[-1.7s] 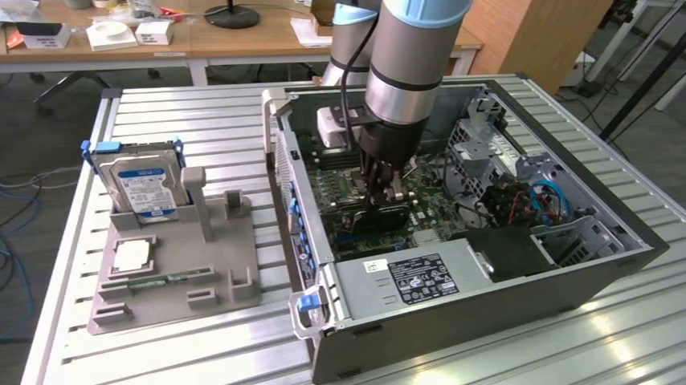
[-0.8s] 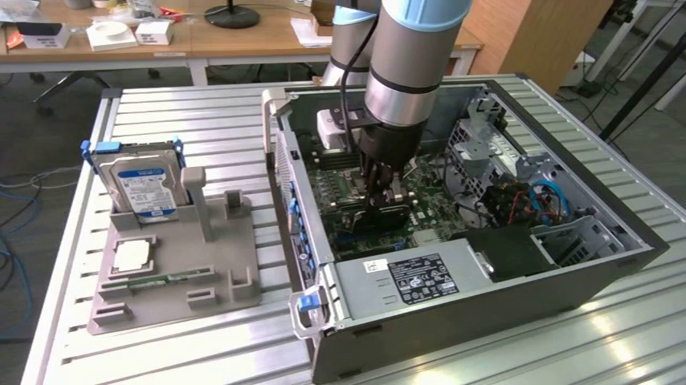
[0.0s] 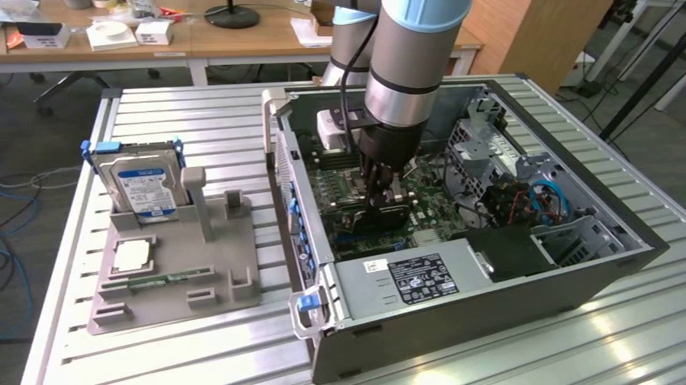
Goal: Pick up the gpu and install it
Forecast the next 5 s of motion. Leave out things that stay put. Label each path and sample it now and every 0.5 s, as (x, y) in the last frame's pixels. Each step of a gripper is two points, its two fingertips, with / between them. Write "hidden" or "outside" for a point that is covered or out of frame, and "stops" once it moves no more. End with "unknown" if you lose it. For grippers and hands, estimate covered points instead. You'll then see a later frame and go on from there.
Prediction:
gripper: (370, 209)/(370, 209) (370, 210)/(370, 210) (370, 210)/(370, 210) (370, 210)/(370, 210) (369, 210)/(370, 210) (369, 211)/(369, 211) (369, 210)/(369, 211) (370, 207)/(370, 207) (371, 202)/(371, 202) (373, 197)/(373, 197) (374, 191)/(374, 191)

